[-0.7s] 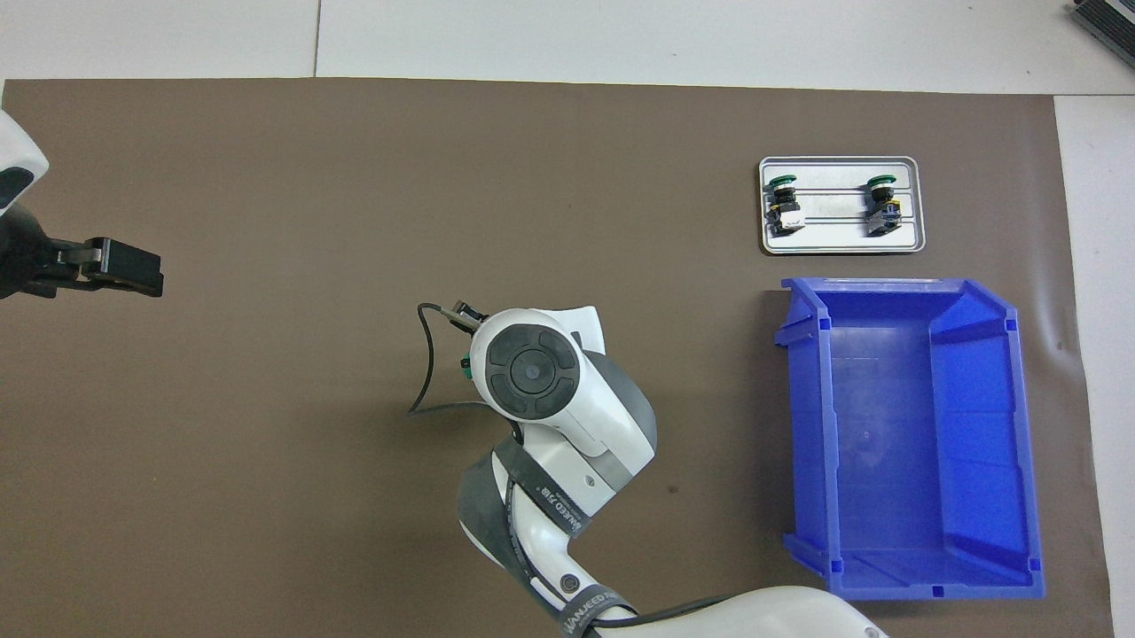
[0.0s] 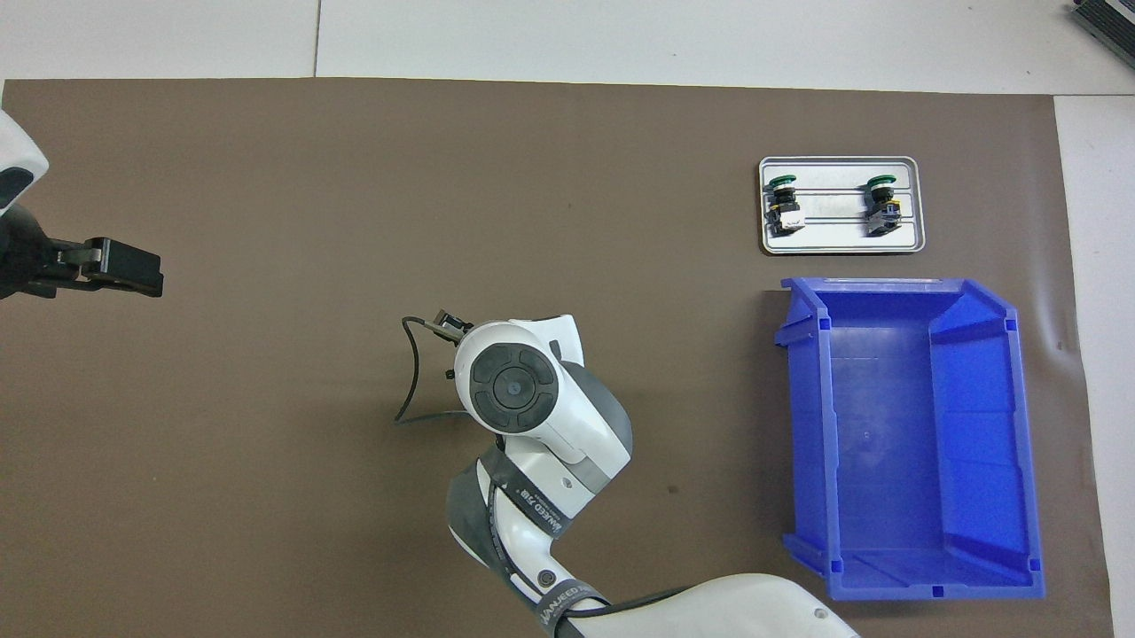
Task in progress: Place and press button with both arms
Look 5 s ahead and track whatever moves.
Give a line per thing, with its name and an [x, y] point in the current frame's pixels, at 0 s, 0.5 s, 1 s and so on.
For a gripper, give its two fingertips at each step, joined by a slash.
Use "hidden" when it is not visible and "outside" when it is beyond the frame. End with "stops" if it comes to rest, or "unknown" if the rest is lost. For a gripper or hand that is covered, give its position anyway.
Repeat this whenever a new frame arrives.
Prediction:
green push button: hidden hidden hidden hidden hidden [892, 298] hidden hidden hidden [890, 381] [890, 381]
robot's right gripper: [516, 361]/[461, 328] [503, 374]/[448, 343] [492, 371]/[461, 354] [522, 336]/[501, 324] [728, 286]/[701, 275] [941, 298]/[910, 296] [936, 347]/[911, 349] [904, 378]/[881, 380] [908, 371]/[867, 372] [988, 323]/[913, 316] [1075, 305]/[985, 288]

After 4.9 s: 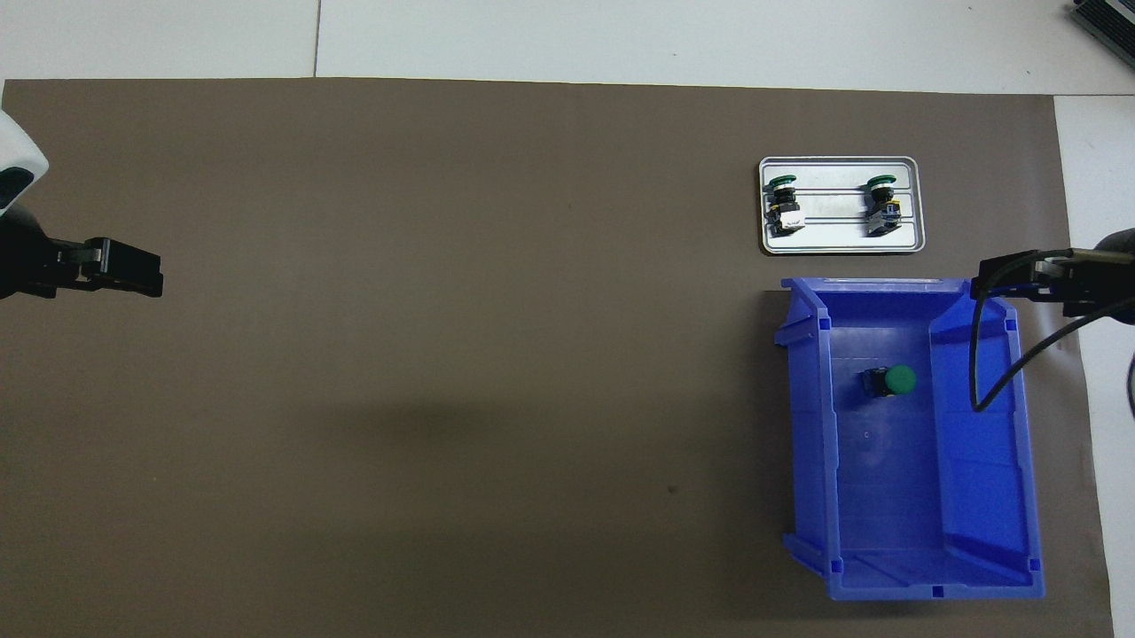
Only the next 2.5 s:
robot's right gripper: [1062, 305]/[975, 290] [1122, 319]/[1022, 297] [1117, 327]/[1018, 305] [1105, 327]/[1005, 307] [1102, 333]/[1002, 313] [1112, 330]/[1009, 316]

